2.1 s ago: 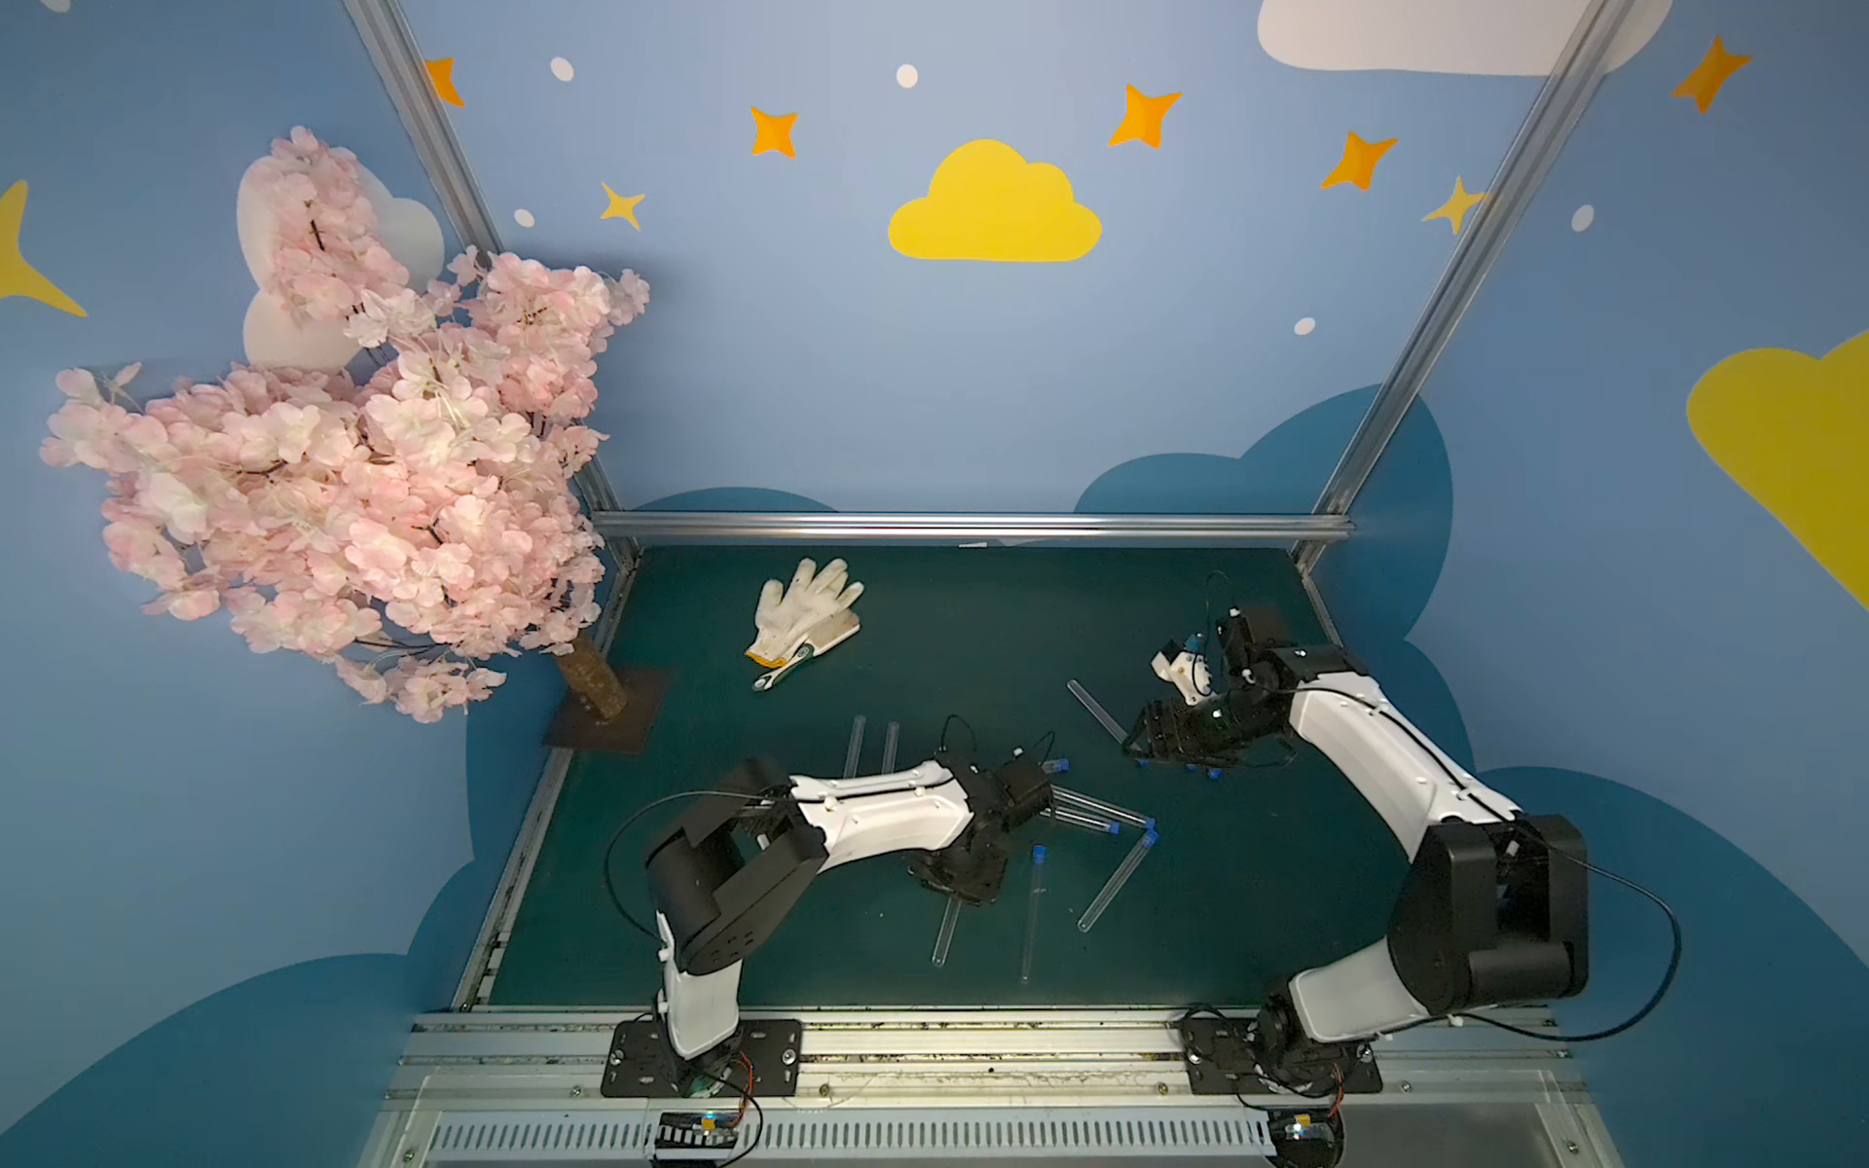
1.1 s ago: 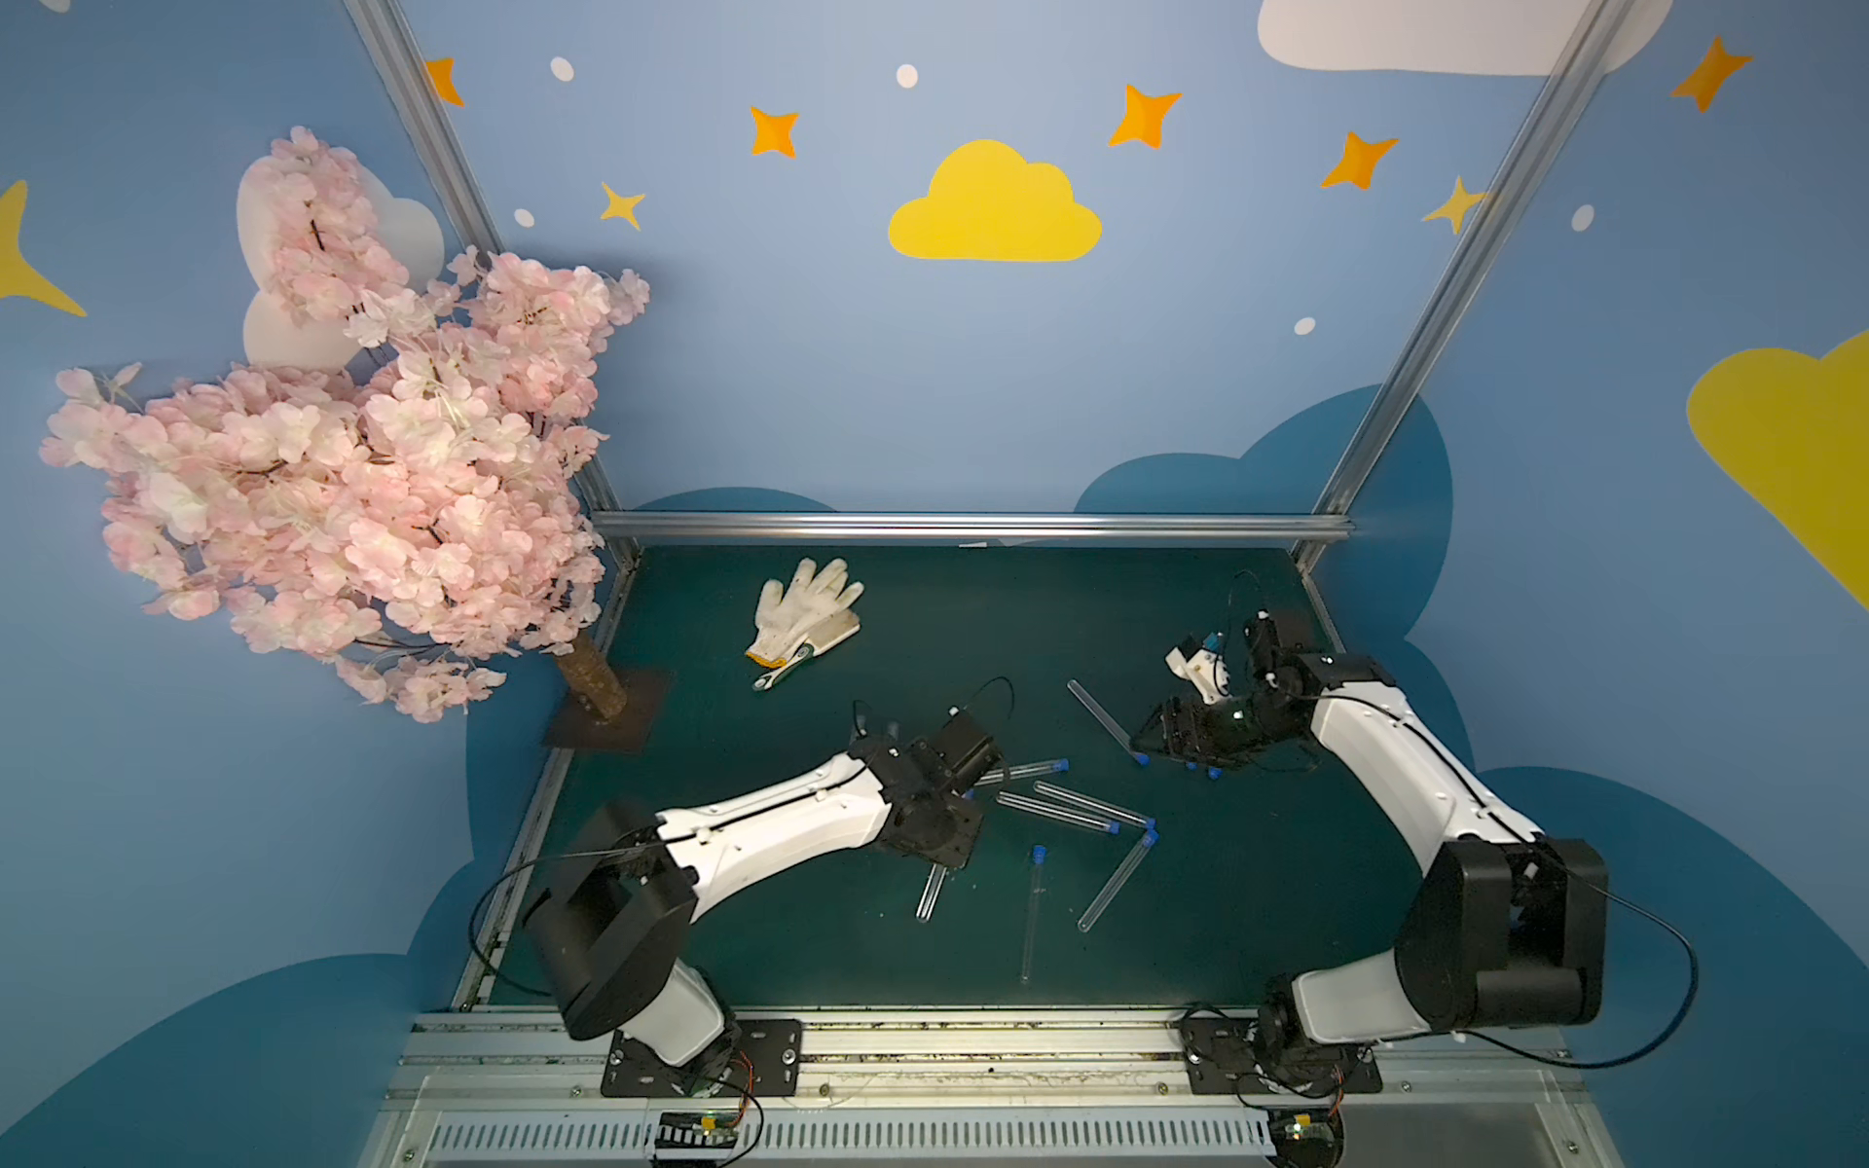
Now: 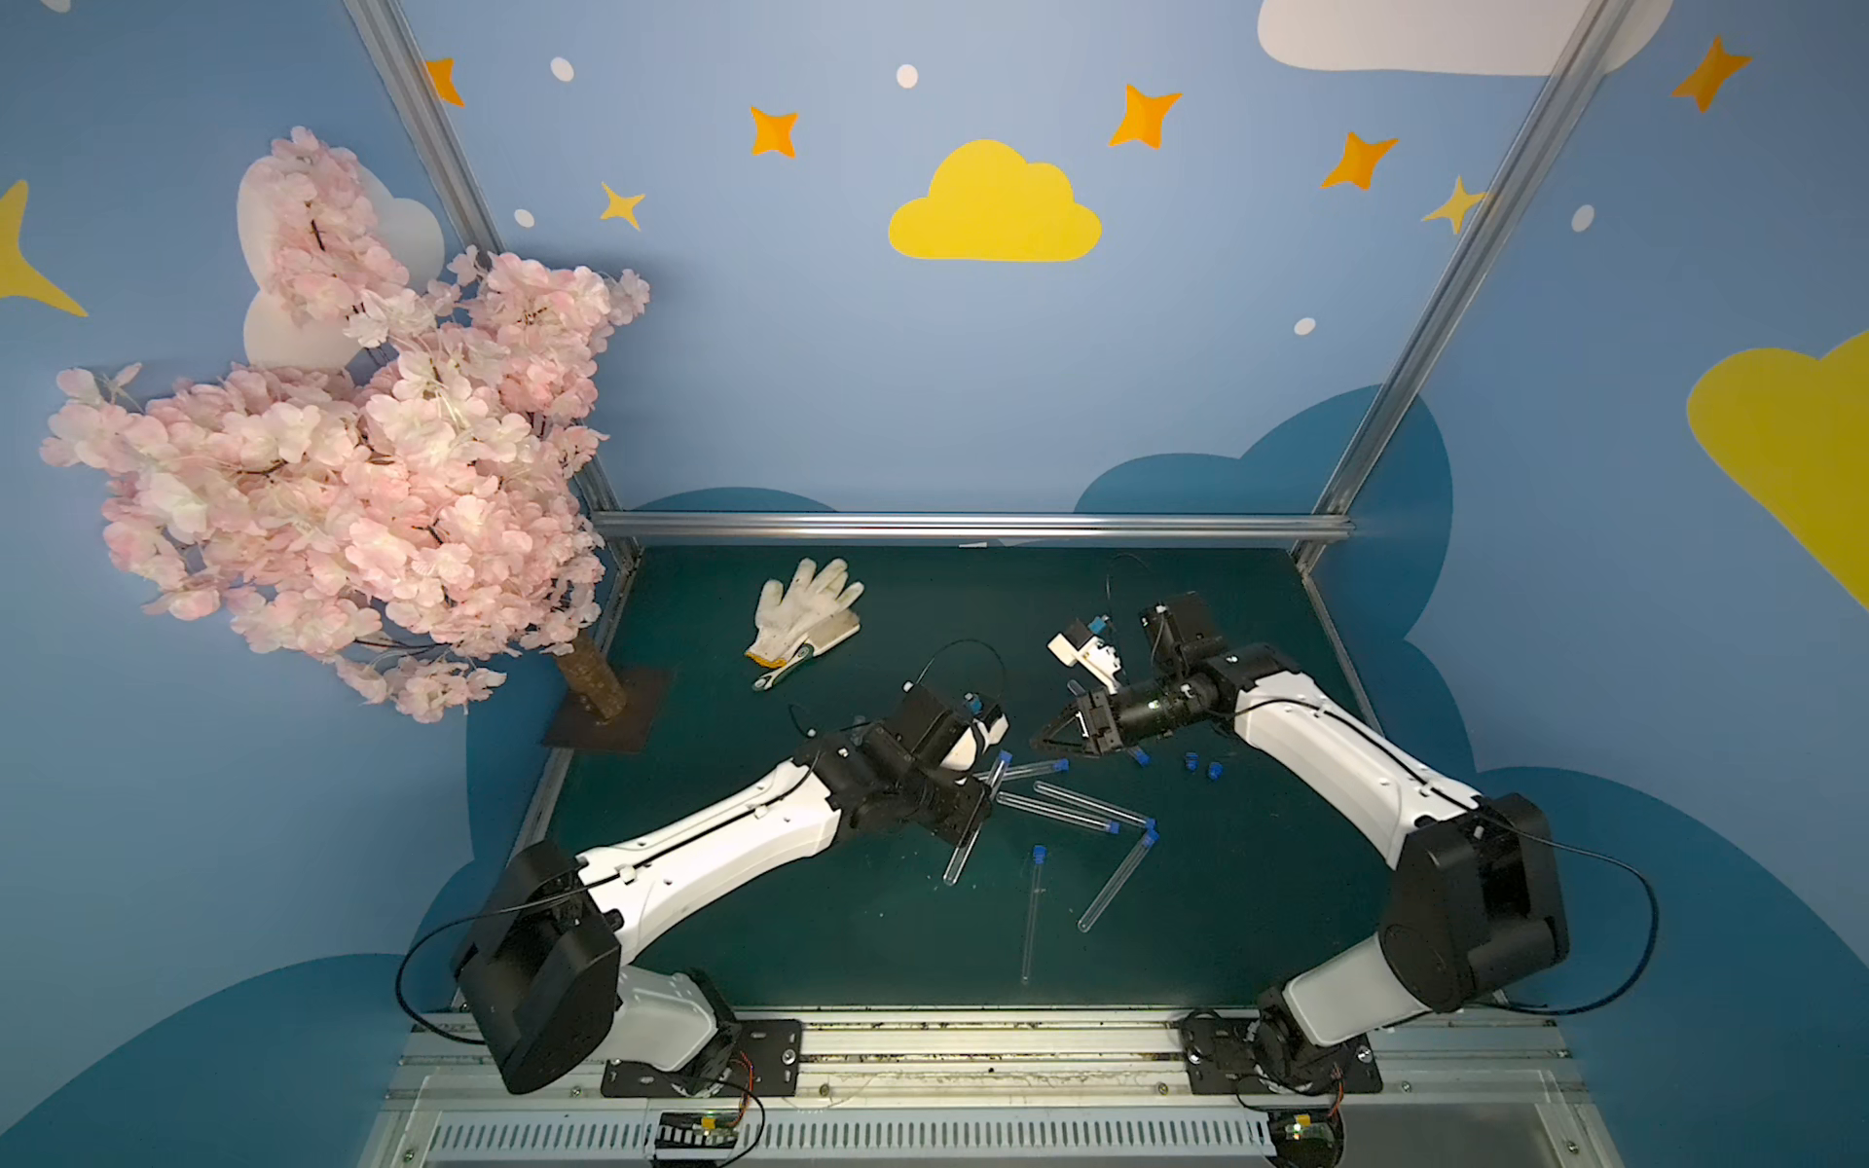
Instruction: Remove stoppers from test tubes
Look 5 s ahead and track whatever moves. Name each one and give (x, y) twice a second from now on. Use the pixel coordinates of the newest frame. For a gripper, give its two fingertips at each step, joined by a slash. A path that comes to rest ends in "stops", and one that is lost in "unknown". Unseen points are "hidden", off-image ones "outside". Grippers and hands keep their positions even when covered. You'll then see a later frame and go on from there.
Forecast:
clear test tube: (975, 823) (981, 823) (981, 822) (981, 821) (983, 817) (986, 809) (987, 804) (987, 799) (977, 809) (956, 820) (938, 790)
blue stopper: (1005, 759) (1008, 759) (1009, 759) (1010, 759) (1012, 756) (1017, 748) (1021, 743) (1024, 740) (1030, 730) (1043, 718) (1055, 728)
left gripper: (970, 818)/(984, 823) (975, 815)/(990, 821) (975, 815)/(990, 821) (975, 815)/(990, 821) (977, 811)/(991, 817) (980, 803)/(995, 809) (981, 798)/(996, 804) (981, 795)/(996, 801) (971, 805)/(985, 812) (950, 815)/(965, 822) (932, 785)/(947, 788)
right gripper: (1046, 730)/(1043, 748) (1016, 748)/(1019, 765) (1013, 750)/(1017, 765) (1010, 752)/(1015, 765) (1009, 750)/(1015, 762) (1014, 742)/(1020, 754) (1018, 737)/(1024, 749) (1021, 734)/(1027, 746) (1029, 724)/(1035, 734) (1043, 711)/(1048, 721) (1055, 719)/(1061, 731)

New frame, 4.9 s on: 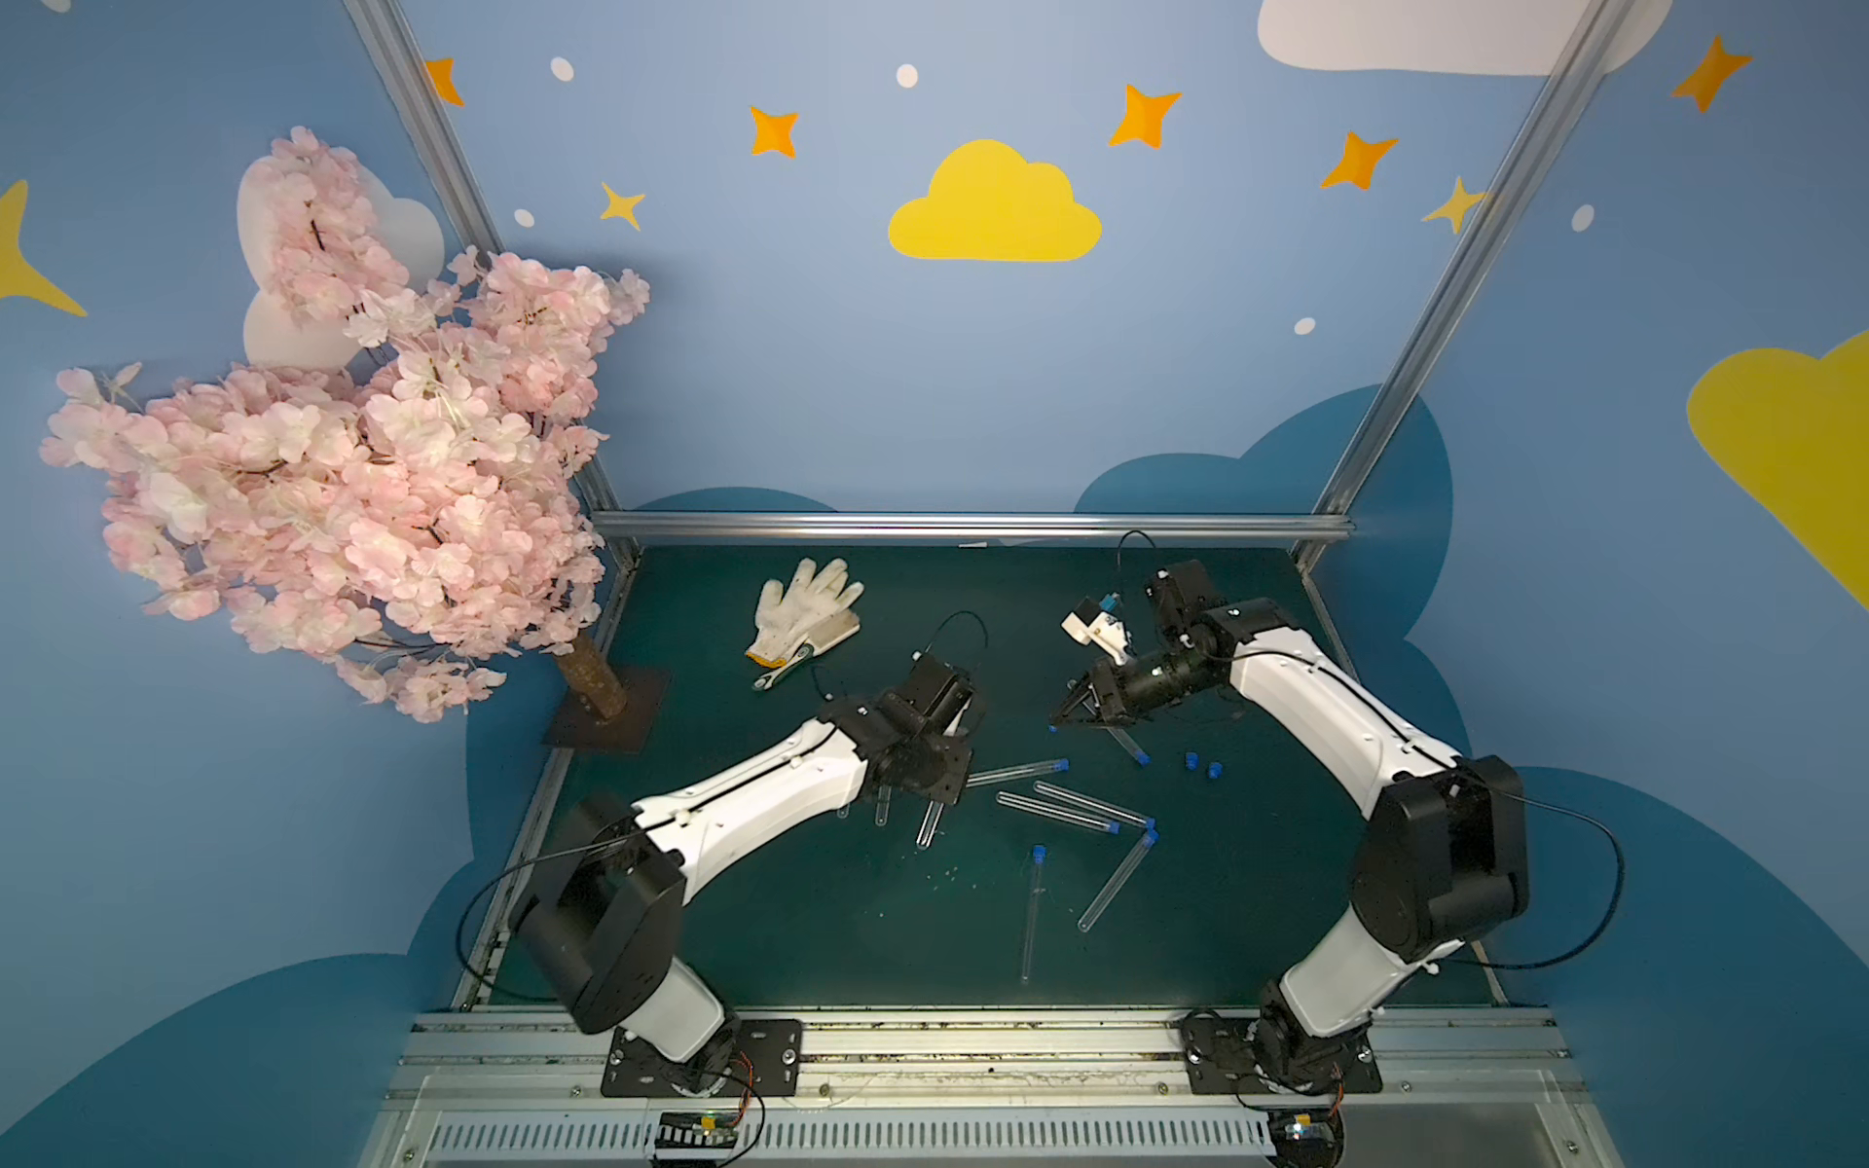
blue stopper: (1054, 727) (1060, 733) (1071, 730) (1083, 724) (1146, 724) (1209, 732) (1250, 771) (1243, 776) (1235, 781) stops
left gripper: (932, 791)/(946, 794) (934, 762)/(949, 765) (925, 760)/(941, 763) (914, 759)/(937, 762) (932, 751)/(972, 758) (981, 767)/(1015, 779) (978, 780)/(1010, 791) (982, 783)/(1015, 794) (987, 786)/(1019, 798) (991, 789)/(1023, 801) (1000, 812)/(1034, 824)
right gripper: (1054, 718)/(1060, 730) (1060, 724)/(1066, 736) (1071, 721)/(1077, 733) (1083, 715)/(1089, 727) (1146, 715)/(1152, 727) (1208, 723)/(1214, 735) (1247, 762)/(1256, 774) (1240, 767)/(1248, 779) (1232, 773)/(1241, 784) (1226, 775)/(1235, 788) (1220, 760)/(1232, 778)

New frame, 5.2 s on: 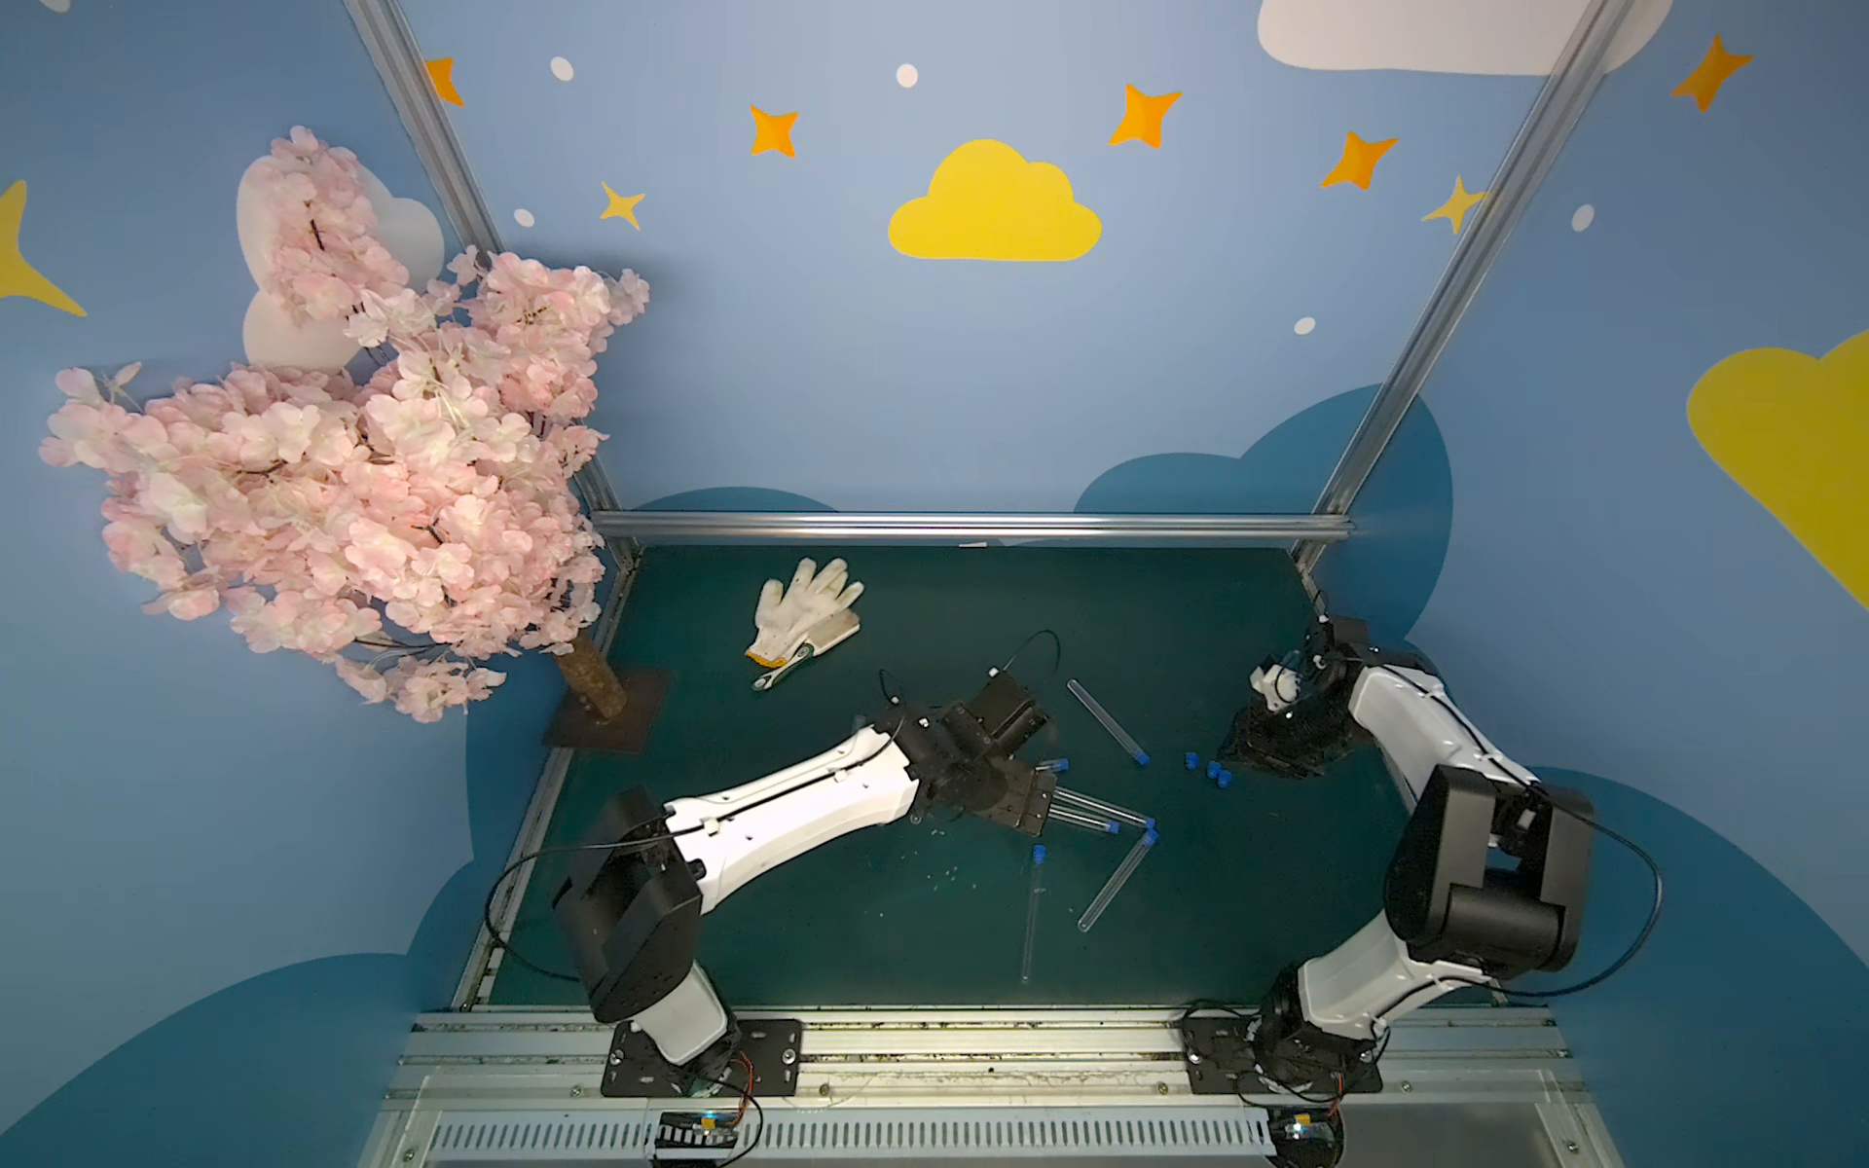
clear test tube: (1034, 920) (1034, 920) (1031, 920) (1027, 920) (1025, 915) (1023, 891) (1026, 876) stops
blue stopper: (1040, 853) hidden hidden hidden hidden hidden hidden hidden (1068, 809) stops
left gripper: (1005, 826)/(1040, 838) (1019, 864)/(1060, 870) (1019, 879)/(1053, 885) (1019, 894)/(1046, 899) (1019, 902)/(1039, 907) (1017, 884)/(1034, 890) (1020, 872)/(1034, 878) stops
right gripper: (1218, 753)/(1229, 771) (1177, 750)/(1186, 768) (1174, 754)/(1183, 772) (1171, 757)/(1179, 776) (1164, 759)/(1172, 779) (1141, 757)/(1148, 778) (1115, 765)/(1121, 784) (1084, 787)/(1092, 803) (1065, 801)/(1073, 814) stops

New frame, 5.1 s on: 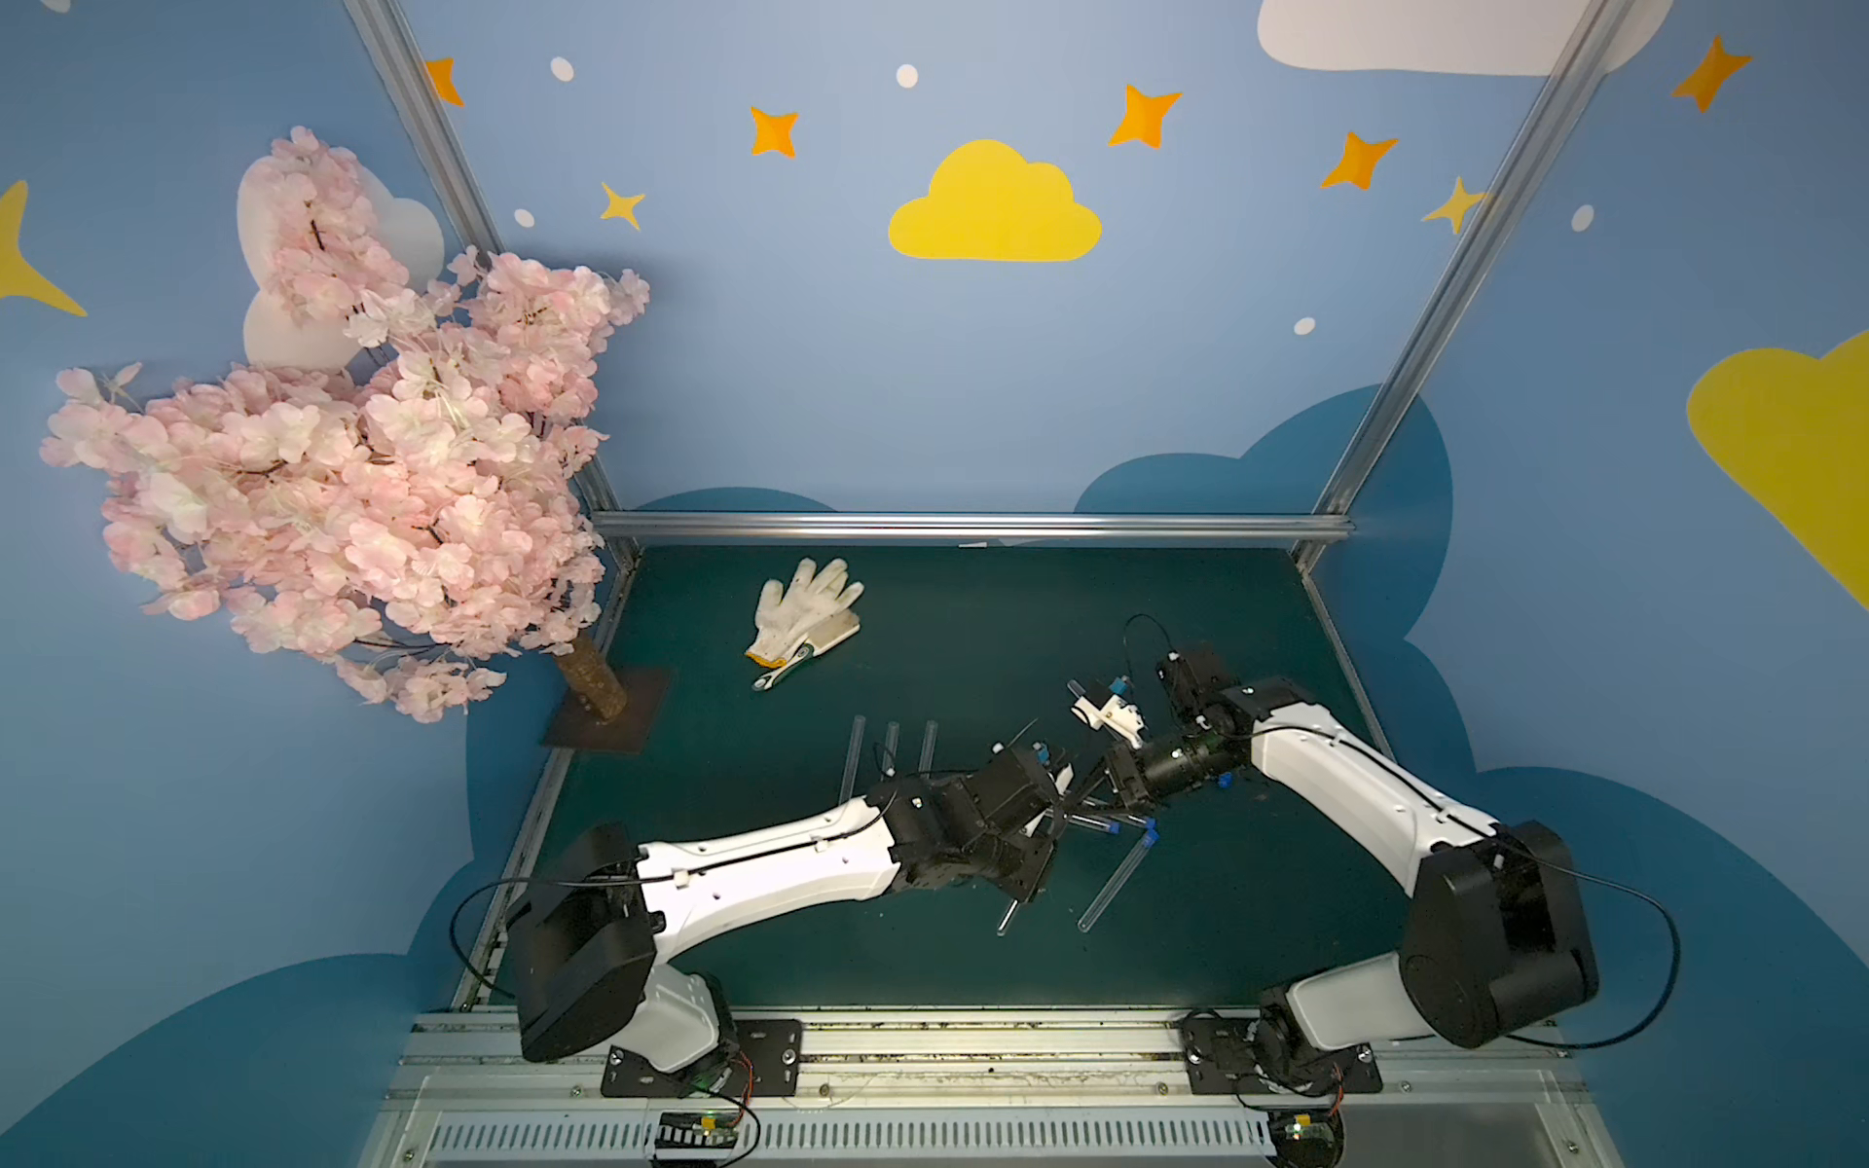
clear test tube: (1031, 873) (1008, 888) (996, 896) (1002, 888) (987, 865) (972, 842) (953, 821) (922, 805) (862, 790) (829, 777) (831, 756)
blue stopper: (1063, 806) (1060, 794) (1130, 774) (1186, 780) (1194, 801) (1201, 818) stops
left gripper: (1025, 867)/(1040, 873) (1005, 879)/(1019, 888) (993, 885)/(1008, 894) (999, 879)/(1013, 888) (983, 858)/(997, 865) (966, 837)/(981, 843) (944, 818)/(962, 823) (913, 802)/(930, 805) (853, 786)/(871, 789) (821, 770)/(839, 773) (823, 743)/(843, 747)
right gripper: (1060, 800)/(1069, 812) (1060, 785)/(1066, 797) (1127, 765)/(1133, 777) (1186, 771)/(1191, 785) (1192, 792)/(1200, 805) (1197, 809)/(1207, 821) (1197, 805)/(1210, 818) (1194, 784)/(1211, 799) (1163, 754)/(1179, 769) (1093, 744)/(1106, 762) (1089, 739)/(1103, 756)

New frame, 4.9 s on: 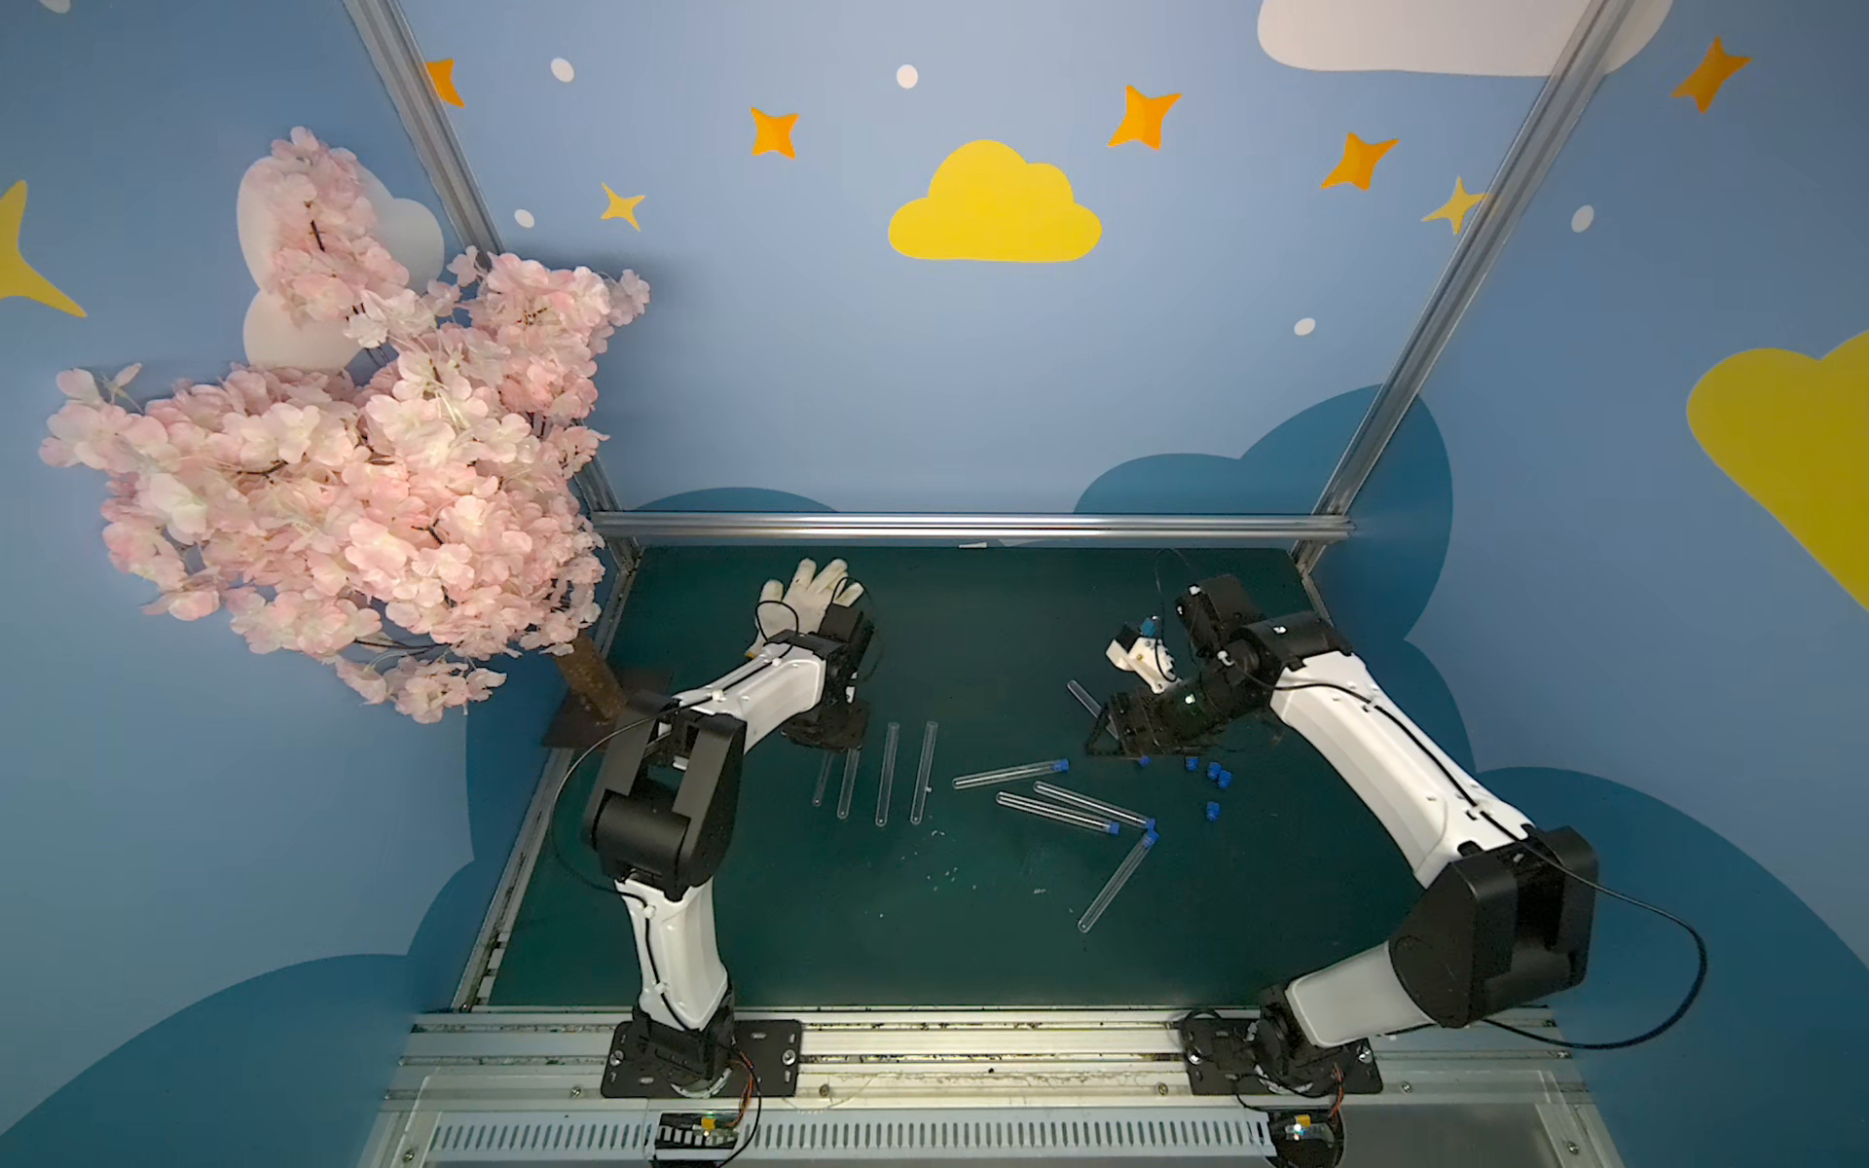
left gripper: (823, 745)/(841, 748) (823, 739)/(853, 745) (877, 753)/(905, 764) (932, 768)/(958, 783) (984, 768)/(1004, 786) (1014, 766)/(1027, 786) (1009, 764)/(1020, 786) (1008, 767)/(1016, 790) (1008, 765)/(1016, 787) (1008, 765)/(1016, 780) (1009, 753)/(1018, 764)
right gripper: (1086, 742)/(1101, 759) (1098, 727)/(1110, 745) (1119, 727)/(1129, 746) (1139, 727)/(1148, 748) (1144, 745)/(1155, 764) (1148, 756)/(1159, 774) (1148, 756)/(1159, 774) (1149, 755)/(1161, 773) (1154, 752)/(1165, 769) (1163, 749)/(1175, 766) (1170, 749)/(1182, 767)

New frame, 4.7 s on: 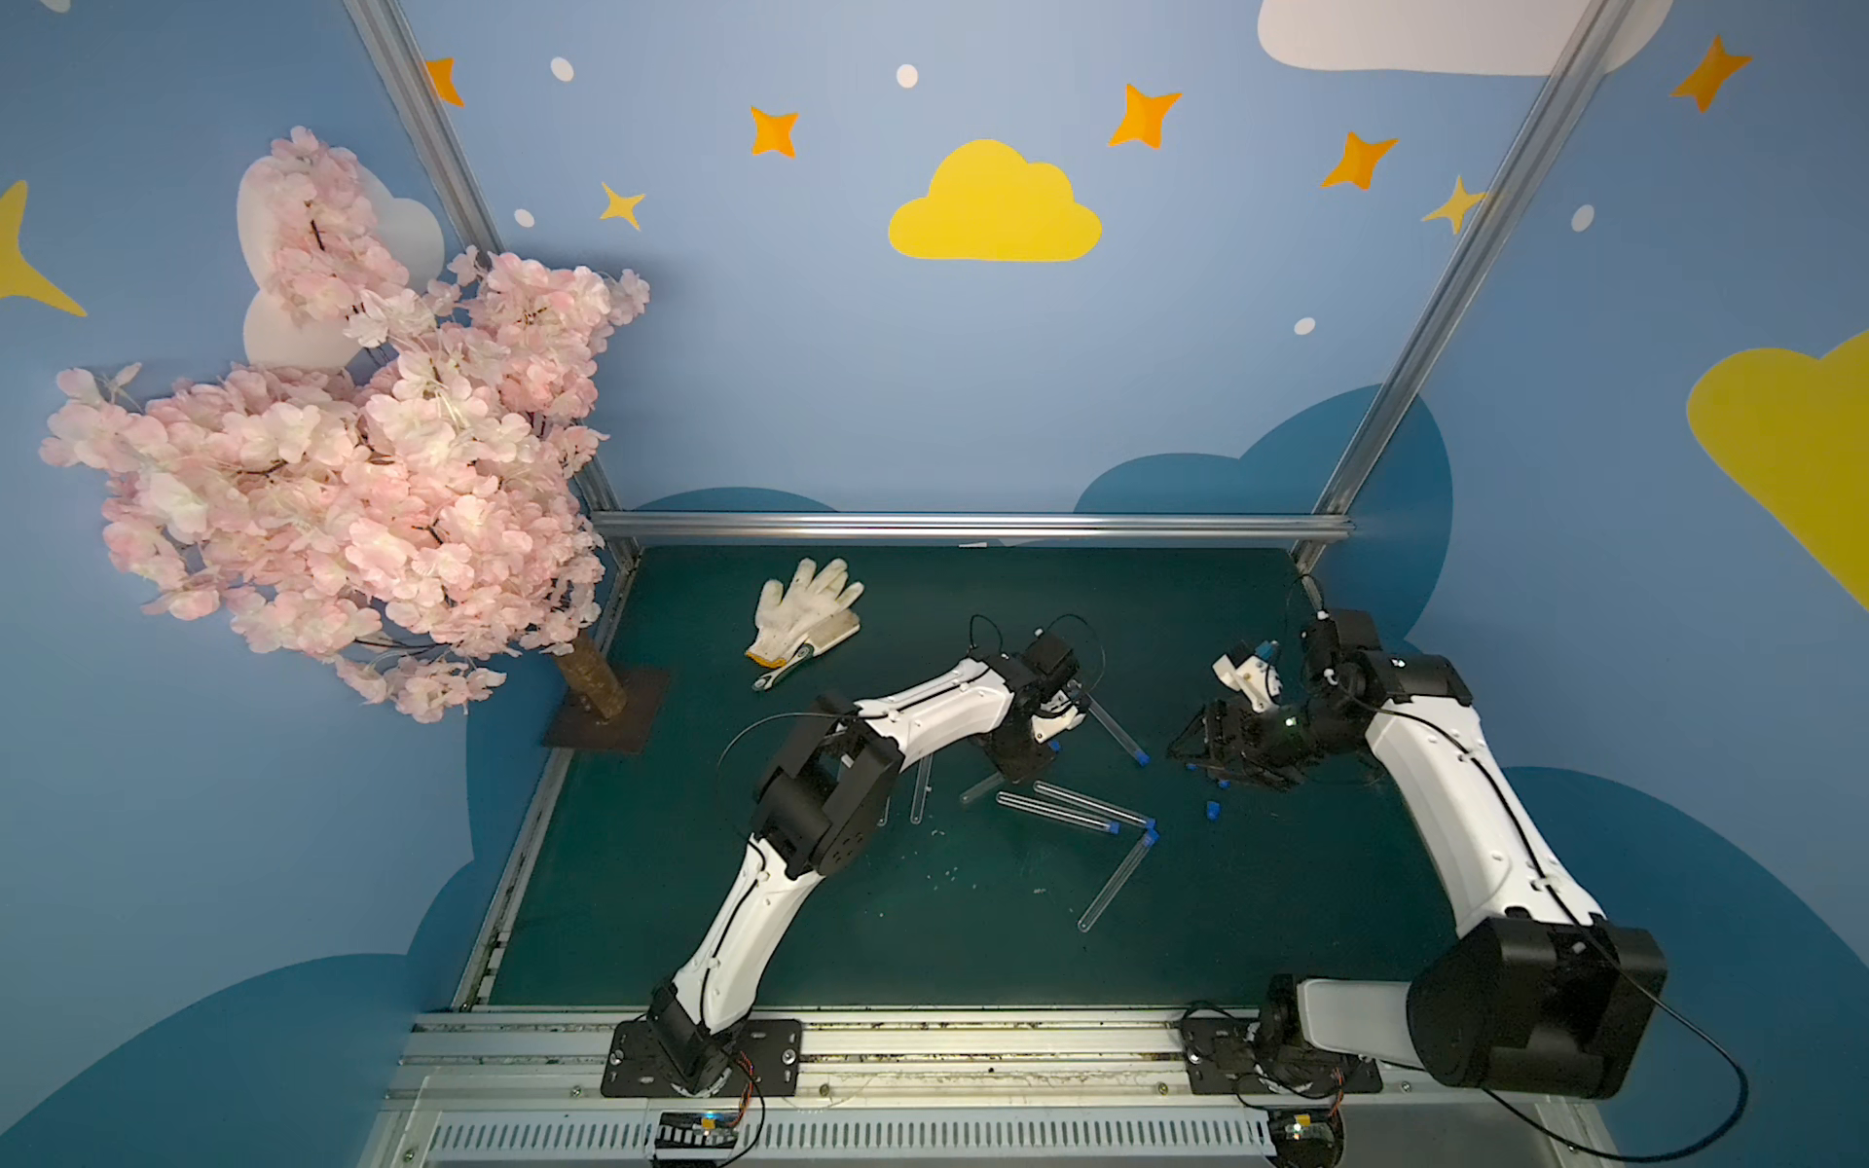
clear test tube: (1005, 774) (1010, 753) (1002, 784) (997, 811) (1002, 818) stops
left gripper: (1008, 765)/(1016, 777) (1010, 745)/(1019, 756) (1001, 775)/(1011, 787) (994, 802)/(1006, 814) (999, 809)/(1011, 821) stops
right gripper: (1168, 748)/(1180, 765) (1171, 750)/(1183, 768) (1137, 750)/(1147, 770) (1100, 752)/(1109, 772) (1061, 760)/(1070, 777) (1054, 764)/(1063, 780) stops

